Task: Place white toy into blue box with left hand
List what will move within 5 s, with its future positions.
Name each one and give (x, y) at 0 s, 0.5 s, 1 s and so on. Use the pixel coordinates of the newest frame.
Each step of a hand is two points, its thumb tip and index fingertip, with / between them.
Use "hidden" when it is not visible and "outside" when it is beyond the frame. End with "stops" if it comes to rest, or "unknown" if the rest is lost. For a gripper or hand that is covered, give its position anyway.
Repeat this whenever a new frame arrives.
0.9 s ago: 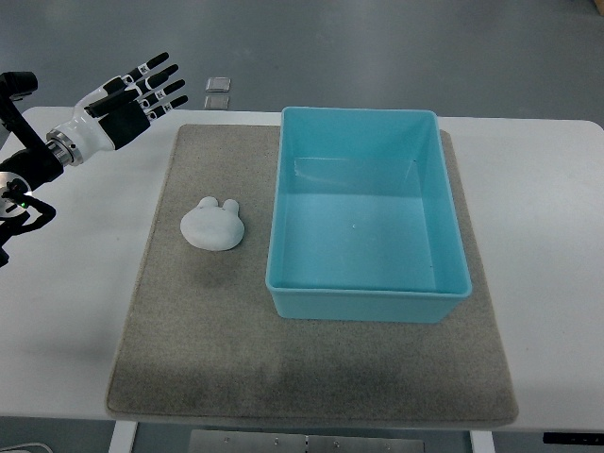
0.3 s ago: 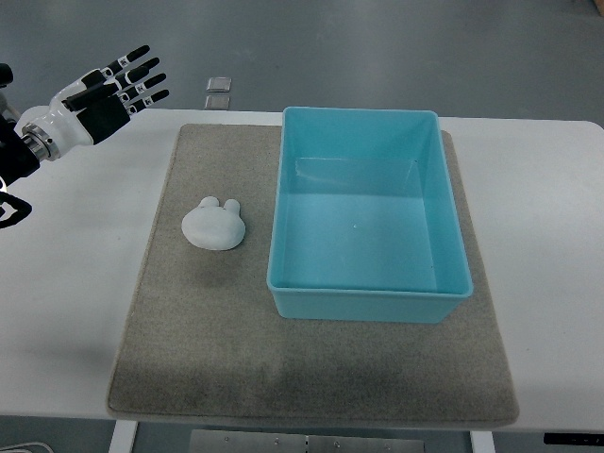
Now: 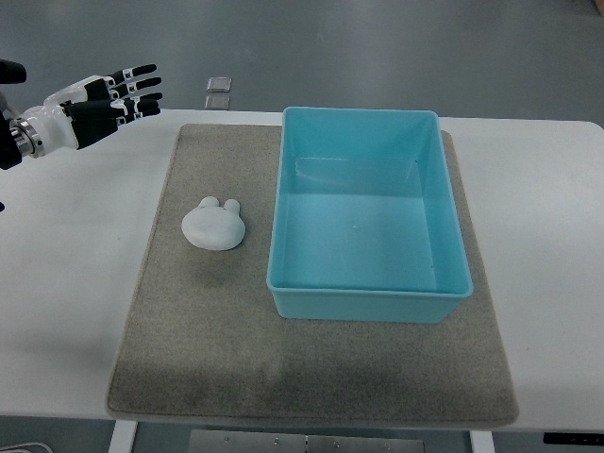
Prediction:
white plush bunny toy: (213, 226) (213, 226) (213, 226) (213, 226) (213, 226) (213, 226) (212, 213) (201, 189) (202, 126) (265, 119) (319, 151)
black and white left robot hand: (157, 105)/(155, 67) (163, 168)/(185, 98) (173, 232)/(216, 165) (188, 244)/(234, 180) (197, 253)/(243, 194) (201, 252)/(243, 204) (208, 230)/(230, 197) (200, 201)/(215, 172) (202, 139)/(218, 108) (263, 134)/(284, 101) (315, 165)/(341, 135)

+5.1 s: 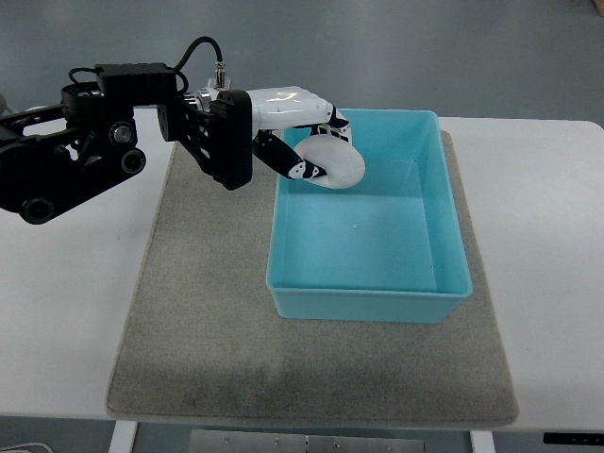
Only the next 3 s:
white plush bunny toy: (329, 160) (336, 181) (309, 230) (347, 228) stops
black and white left robot hand: (325, 173)/(351, 143) (330, 197)/(359, 167) (308, 221)/(371, 149) (293, 151)/(323, 67) (221, 63)/(221, 9) (165, 66)/(173, 46) (161, 66)/(173, 50)

